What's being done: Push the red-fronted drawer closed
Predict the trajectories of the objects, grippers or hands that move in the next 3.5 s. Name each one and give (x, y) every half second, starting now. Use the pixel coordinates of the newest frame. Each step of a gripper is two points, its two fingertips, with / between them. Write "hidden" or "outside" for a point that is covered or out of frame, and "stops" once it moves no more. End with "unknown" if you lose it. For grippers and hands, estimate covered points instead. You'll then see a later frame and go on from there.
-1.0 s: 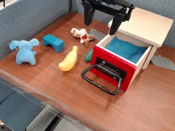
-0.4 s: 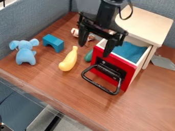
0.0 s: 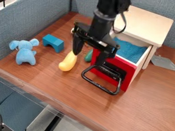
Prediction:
red-fronted drawer with black handle: (118, 62) (118, 62) (121, 60) (129, 51) (133, 45) stops
black robot gripper: (76, 55)/(98, 66) (81, 62)/(102, 72) (89, 63)/(110, 73) (99, 55)/(118, 64) (104, 50)/(122, 59) (103, 46)/(122, 55) (97, 44)/(117, 54) (91, 43)/(112, 53)

